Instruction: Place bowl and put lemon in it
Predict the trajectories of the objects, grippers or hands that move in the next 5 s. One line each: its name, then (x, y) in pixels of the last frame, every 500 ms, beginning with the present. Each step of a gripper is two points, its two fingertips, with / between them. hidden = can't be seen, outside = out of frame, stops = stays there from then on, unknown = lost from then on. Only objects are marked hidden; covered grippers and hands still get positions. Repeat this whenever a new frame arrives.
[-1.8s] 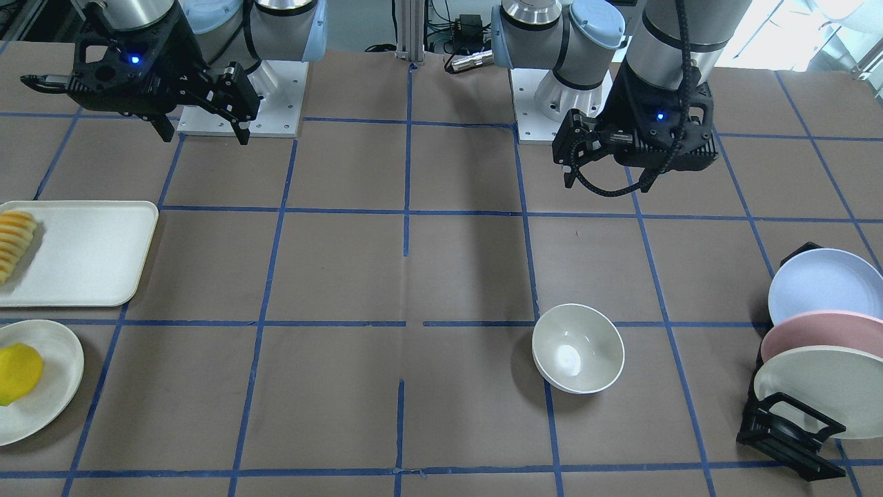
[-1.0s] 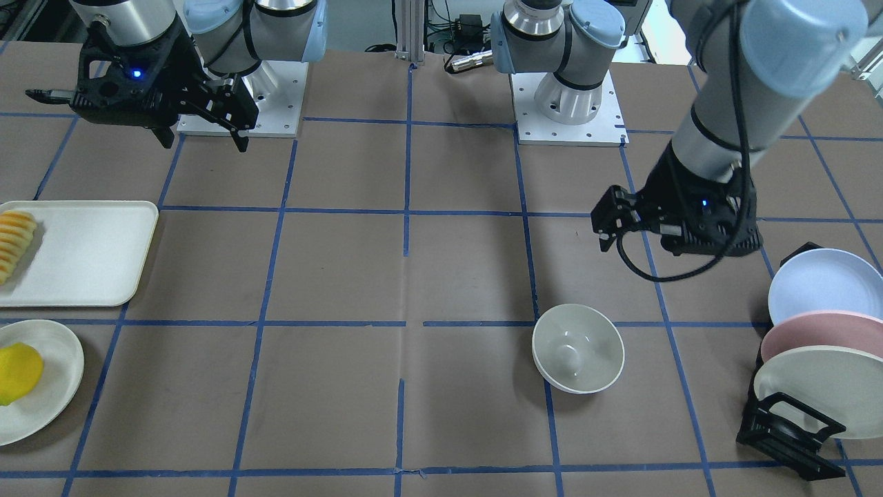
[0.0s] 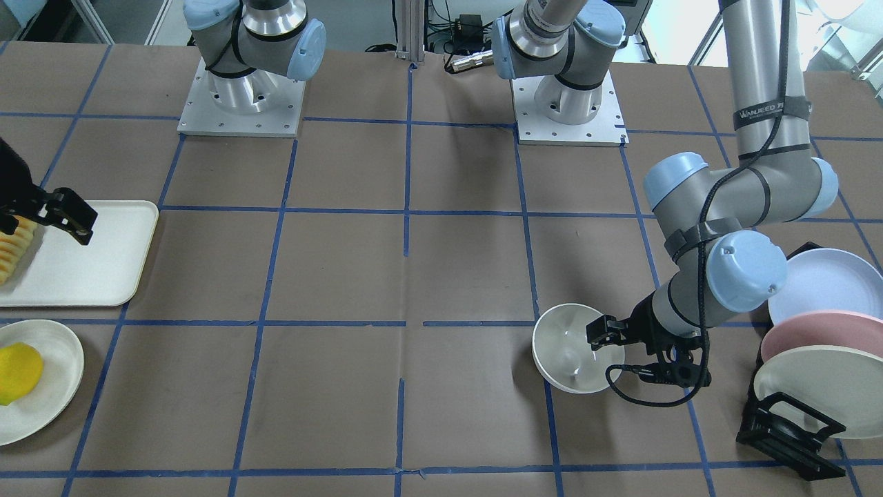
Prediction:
white bowl: (578, 348) (575, 348) (573, 348) (534, 341) (462, 328) (434, 321) (413, 315) stops
yellow lemon: (17, 373) (17, 373) (17, 373) (17, 373) (17, 373) (16, 371) (15, 369) (94, 340) (178, 310) (261, 298) (342, 311)
robot's left gripper: (645, 349)/(595, 345) (628, 356)/(585, 353) (606, 357)/(604, 357) (590, 346)/(590, 346) (505, 334)/(505, 334) (448, 322)/(448, 322) (449, 320)/(449, 320) (460, 322)/(440, 324) (537, 322)/(483, 320) (614, 266)/(550, 262) (640, 224)/(573, 220)
robot's right gripper: (86, 238)/(17, 229) (53, 282)/outside (24, 321)/outside (26, 347)/outside (26, 367)/outside (38, 381)/outside (33, 380)/outside (33, 345)/outside (153, 309)/(110, 305) (313, 288)/(272, 288) (402, 307)/(364, 307)

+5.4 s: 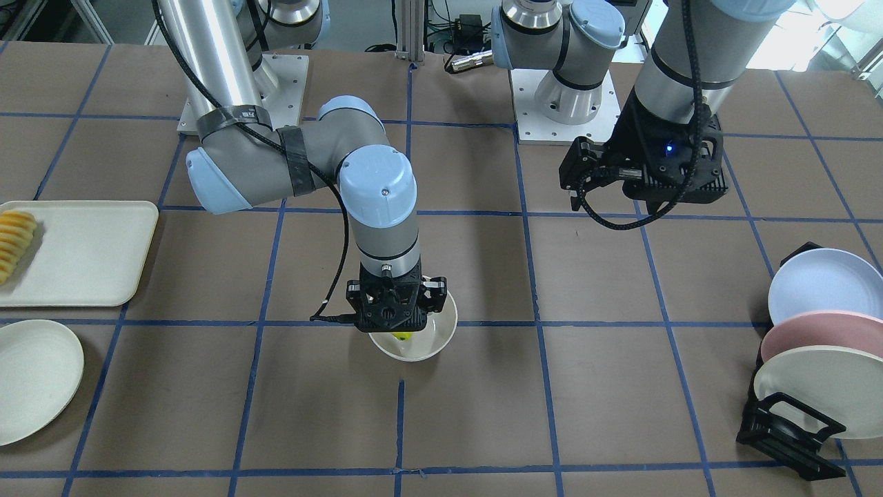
robot's right gripper: (419, 317)/(383, 318) (422, 327)/(387, 328) (423, 328)/(389, 329) (424, 327)/(390, 329) (433, 320)/(381, 323) (369, 291)/(310, 288) (271, 224)/(204, 216) (232, 201)/(163, 194) (237, 184)/(169, 178) (239, 178)/(172, 172) (237, 176)/(169, 170)

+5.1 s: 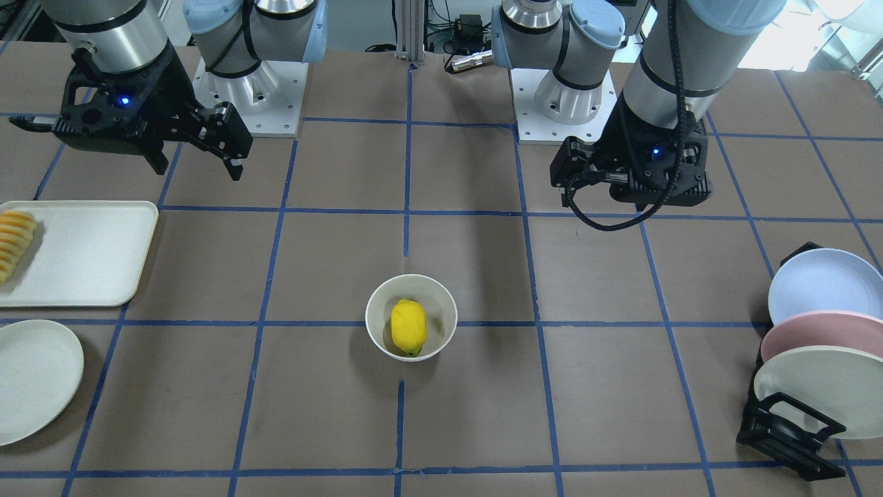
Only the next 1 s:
robot's left gripper: (634, 206)/(567, 203) (632, 210)/(566, 207) (618, 231)/(553, 228)

